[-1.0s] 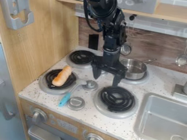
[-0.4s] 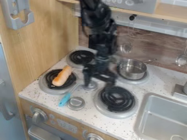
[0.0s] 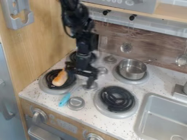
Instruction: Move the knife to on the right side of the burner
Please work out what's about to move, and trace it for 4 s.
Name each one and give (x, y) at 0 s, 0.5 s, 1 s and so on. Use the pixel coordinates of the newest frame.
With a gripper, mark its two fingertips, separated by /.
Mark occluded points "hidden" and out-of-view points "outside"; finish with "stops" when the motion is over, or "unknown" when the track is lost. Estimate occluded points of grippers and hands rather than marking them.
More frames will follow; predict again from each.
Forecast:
blue-handled utensil: (72, 92) (72, 92) (70, 90) (69, 88) (73, 88) (83, 88) (104, 91) (115, 93) (115, 94)
black robot gripper: (70, 82)/(88, 89) (68, 84)/(85, 89) (68, 84)/(80, 87) (69, 83)/(74, 86) (73, 83)/(77, 86) (83, 84)/(88, 85) (105, 86)/(109, 87) (114, 90)/(119, 91) (109, 88)/(119, 91)

